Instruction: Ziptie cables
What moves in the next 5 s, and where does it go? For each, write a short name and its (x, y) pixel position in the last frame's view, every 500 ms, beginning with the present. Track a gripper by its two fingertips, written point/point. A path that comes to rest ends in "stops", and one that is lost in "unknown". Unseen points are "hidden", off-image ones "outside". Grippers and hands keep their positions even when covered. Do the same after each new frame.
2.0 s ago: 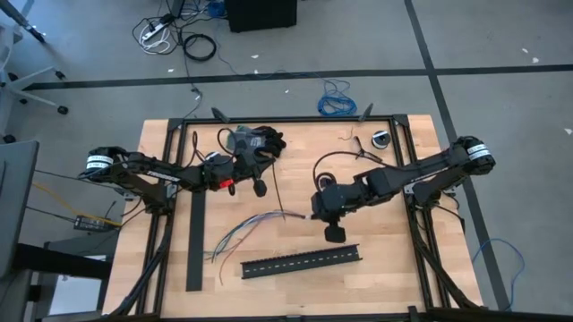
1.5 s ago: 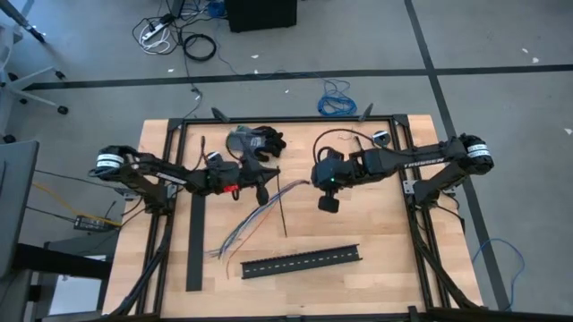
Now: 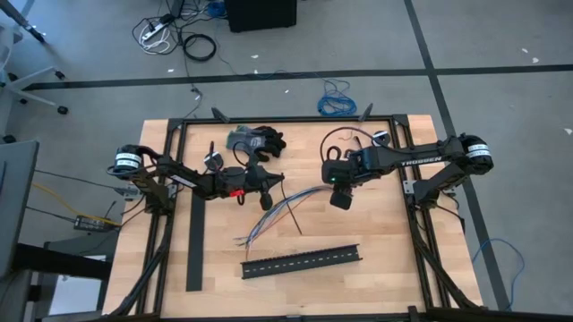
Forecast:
robot's right gripper: (335, 187)/(337, 179) (308, 215)/(306, 202) (305, 225)/(302, 213) (299, 231)/(295, 220) (302, 235)/(297, 223) (304, 231)/(299, 220) (300, 237)/(295, 226) (297, 229)/(293, 221) (297, 227)/(294, 221) (296, 225)/(294, 219) (292, 225)/(290, 219)

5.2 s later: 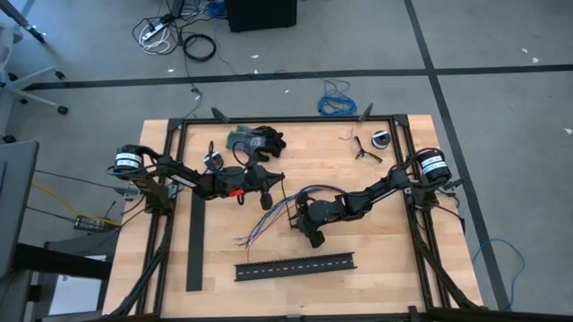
robot's right gripper: (289, 226)/(287, 220) (285, 220)/(285, 220) (284, 211)/(284, 211) (286, 200)/(286, 200) (285, 197)/(285, 197) stops

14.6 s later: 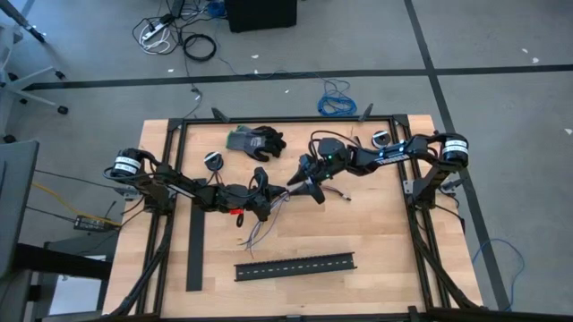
robot's left gripper: (285, 190)/(285, 190) (285, 190)/(285, 190) (285, 190)/(285, 190) (285, 189)/(285, 189) (285, 188)/(285, 188) (285, 188)/(285, 188) (285, 189)/(285, 189) (284, 191)/(284, 191) (280, 180)/(280, 180) (280, 181)/(280, 181) (277, 177)/(282, 184)
robot's right gripper: (289, 193)/(287, 184) (288, 194)/(285, 185) (287, 194)/(284, 187) (286, 194)/(285, 189) (286, 192)/(285, 188) (285, 190)/(285, 190) (284, 185)/(284, 185) (283, 178)/(283, 178) stops

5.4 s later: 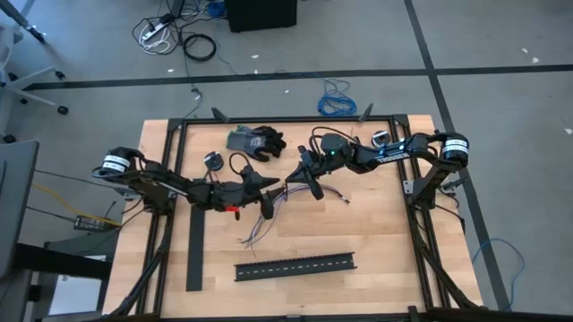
black zip tie: (286, 191) (286, 191) (286, 191) (285, 190) (285, 187) (285, 183) (285, 180) (286, 177) stops
robot's right gripper: (285, 180)/(285, 180) (285, 181)/(285, 181) (285, 181)/(285, 181) (284, 181)/(284, 181) (284, 175)/(284, 175) (284, 168)/(284, 168) (285, 162)/(285, 162) (290, 156)/(290, 156) (291, 151)/(291, 151) (292, 154)/(292, 154) (290, 171)/(289, 165)

